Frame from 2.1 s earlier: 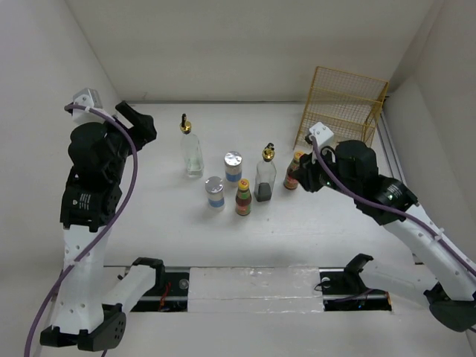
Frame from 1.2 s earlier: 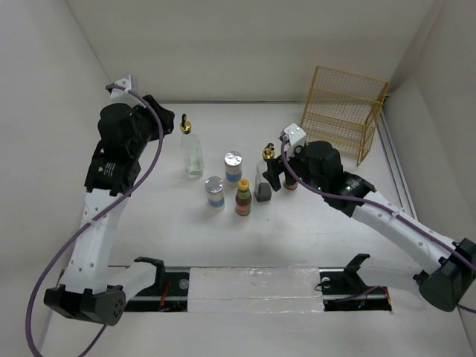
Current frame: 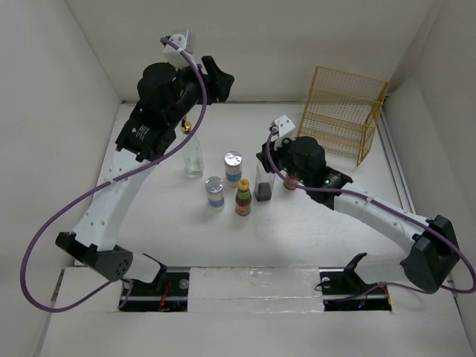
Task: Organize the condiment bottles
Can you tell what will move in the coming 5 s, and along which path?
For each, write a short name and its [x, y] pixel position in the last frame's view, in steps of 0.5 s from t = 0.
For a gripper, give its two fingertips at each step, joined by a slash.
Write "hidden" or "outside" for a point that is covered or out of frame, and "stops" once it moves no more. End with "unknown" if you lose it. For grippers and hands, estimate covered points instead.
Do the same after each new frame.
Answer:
glass cruet with dark contents: [265, 175] [275, 120] [308, 62] [347, 59] [357, 50] [353, 52] [349, 57] [336, 79] [330, 89] stops
robot's left gripper: [213, 76]/[231, 76] [211, 82]/[230, 81] [221, 92]/[241, 93] [223, 94]/[244, 95] [229, 97]/[249, 99] [232, 97]/[252, 99] [230, 97]/[251, 98] [229, 98]/[249, 99] [225, 99]/[246, 99] [207, 87]/[230, 84] [175, 80]/[182, 77]
robot's right gripper: [257, 153]/[266, 148] [273, 75]/[285, 71] [313, 18]/[325, 16] [358, 8]/[370, 8] [371, 3]/[384, 3] [363, 11]/[375, 11] [359, 7]/[371, 7] [342, 38]/[353, 38] [334, 58]/[344, 57] [332, 44]/[358, 42] [245, 89]/[252, 84]

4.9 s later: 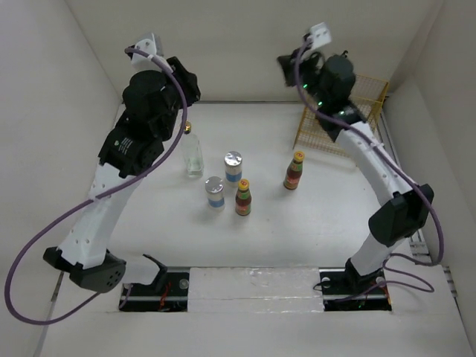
clear glass cruet with gold spout: [191, 149] [191, 149] [191, 149] [191, 149] [219, 111] [330, 62] [376, 71] [371, 67] [377, 54] [375, 70] [363, 90]
robot's left gripper: [182, 78]/[194, 75] [157, 91]/[176, 83] [163, 102]/[183, 95] [160, 104]/[180, 98] [161, 93]/[180, 87] [192, 88]/[211, 84] [198, 88]/[216, 85] [202, 92]/[222, 89] [206, 96]/[225, 93] [206, 100]/[225, 97] [207, 110]/[225, 107]
robot's right gripper: [279, 58]/[279, 57] [188, 139]/[200, 121] [173, 136]/[185, 119] [172, 134]/[177, 127] [195, 76]/[203, 70] outside [385, 14]/[396, 16] [382, 23]/[393, 26] [398, 8]/[408, 12] [400, 20]/[410, 25] [369, 66]/[378, 69]

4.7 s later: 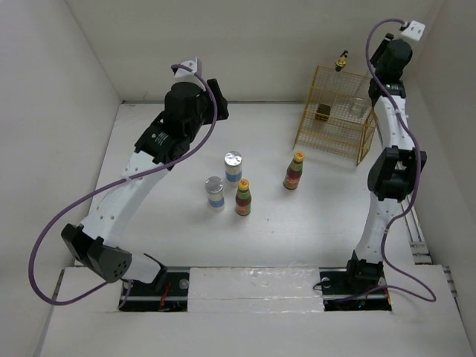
clear glass cruet with gold spout: [369, 84] [358, 95] stops
yellow-capped sauce bottle: [294, 171] [294, 171] [294, 171] [294, 171] [294, 171] [297, 162] [304, 137] [320, 93] [328, 94] [325, 110] [324, 114]
robot's left gripper: [206, 104]/[226, 101] [207, 110]/[226, 107] [215, 109]/[220, 108] [217, 114]/[233, 112] [219, 114]/[236, 112] [223, 116]/[239, 114] [230, 119]/[247, 118] stops
robot's right gripper: [382, 48]/[391, 51] [364, 65]/[382, 71] [380, 41]/[392, 45] [290, 142]/[316, 137] [290, 164]/[311, 159] [294, 158]/[303, 155] [305, 106]/[315, 105] [321, 69]/[331, 69] [333, 69]/[343, 69] [326, 97]/[335, 98] [318, 96]/[341, 97]

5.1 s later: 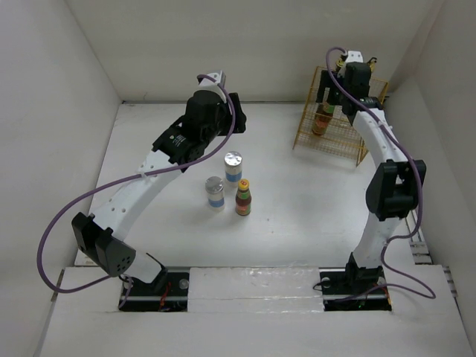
yellow-capped sauce bottle: [243, 198] [243, 198] [243, 198] [243, 198] [243, 198] [260, 178] [306, 138] [359, 111] [369, 98] [360, 112] [350, 119]
robot's left gripper: [227, 118]/[245, 117] [222, 109]/[236, 108] [215, 106]/[234, 104] [217, 114]/[235, 112] [217, 114]/[236, 112] [218, 114]/[236, 112] [221, 114]/[239, 112] [223, 114]/[241, 112] [224, 115]/[242, 113] stops
robot's right gripper: [319, 93]/[342, 94] [274, 154]/[286, 145] [248, 200]/[261, 181] [238, 194]/[247, 180] [238, 192]/[243, 183] [252, 166]/[259, 158] [306, 123]/[317, 120] [362, 92]/[374, 93] [372, 82]/[384, 84] [360, 97]/[371, 99] [347, 105]/[367, 108]

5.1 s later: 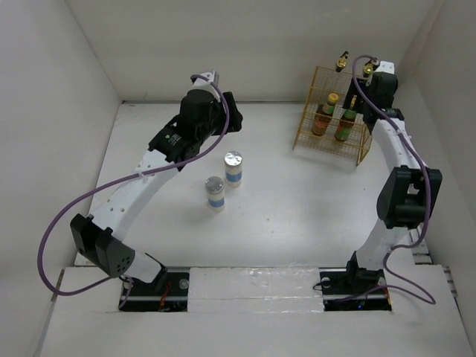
blue-label shaker with silver lid: [233, 169] [233, 169] [233, 169] [237, 171] [311, 111] [326, 121] [321, 129] stops
blue-label shaker with silver lid: [215, 193] [215, 193] [215, 193] [215, 193] [215, 193] [215, 193] [215, 193] [215, 193] [216, 193] [219, 192] [292, 149]
robot's left gripper: [223, 118]/[241, 116] [214, 110]/[228, 109] [205, 102]/[226, 100] [206, 102]/[227, 100] [212, 103]/[232, 101] [216, 107]/[236, 105] [220, 109]/[239, 107] [223, 99]/[229, 98] [200, 90]/[224, 85] [194, 95]/[225, 89] [228, 107]/[256, 107]
robot's right gripper: [349, 100]/[372, 105] [261, 134]/[278, 125] [226, 172]/[243, 156] [228, 169]/[240, 159] [301, 105]/[318, 101] [319, 113]/[335, 112] [310, 121]/[331, 121] [305, 107]/[305, 107] [221, 203]/[232, 181] [207, 193]/[215, 179] [298, 122]/[316, 116]

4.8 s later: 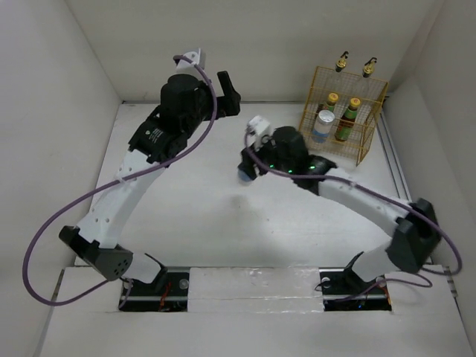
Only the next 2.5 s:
blue-label shaker with silver lid: [248, 168] [348, 125] [352, 125] [350, 131] [347, 136] [347, 136]
robot's left gripper: [209, 100]/[241, 96] [241, 111]/[259, 112] [236, 119]/[265, 121] [233, 120]/[262, 123] [230, 120]/[259, 122] [213, 112]/[244, 112]
robot's right gripper: [239, 165]/[251, 153] [343, 114]/[362, 114] [353, 111]/[371, 113] [343, 127]/[359, 128] [341, 117]/[367, 120] [315, 146]/[341, 132]

